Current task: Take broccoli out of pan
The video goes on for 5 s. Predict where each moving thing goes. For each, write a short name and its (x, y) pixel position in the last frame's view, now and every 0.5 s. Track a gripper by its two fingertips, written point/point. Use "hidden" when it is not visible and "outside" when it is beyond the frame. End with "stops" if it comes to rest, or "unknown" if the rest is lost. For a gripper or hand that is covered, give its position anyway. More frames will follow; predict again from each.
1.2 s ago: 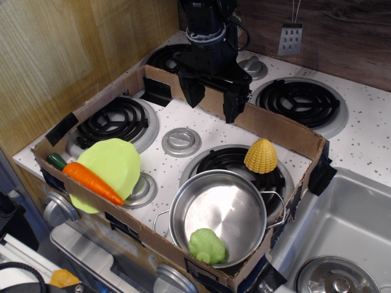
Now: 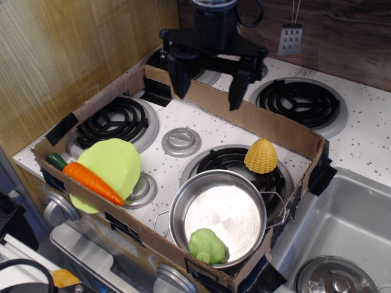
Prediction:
green toy broccoli: (207, 246) (207, 246) (207, 246) (208, 247) (212, 248) (211, 239) (205, 208) (198, 154) (198, 124) (205, 125) (211, 121)
black robot gripper: (181, 98)/(233, 110) (183, 167)/(245, 174) (183, 212)/(242, 216) (184, 236)/(239, 239) (188, 249)/(239, 251) (187, 242)/(235, 244) (183, 210)/(227, 214) (180, 155)/(218, 161) (183, 124)/(215, 133) (189, 124)/(221, 134) (192, 118)/(227, 130)

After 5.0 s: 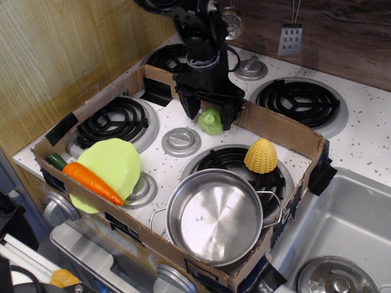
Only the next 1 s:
black robot gripper: (192, 118)/(227, 130) (190, 97)/(230, 111) (189, 86)/(232, 101)

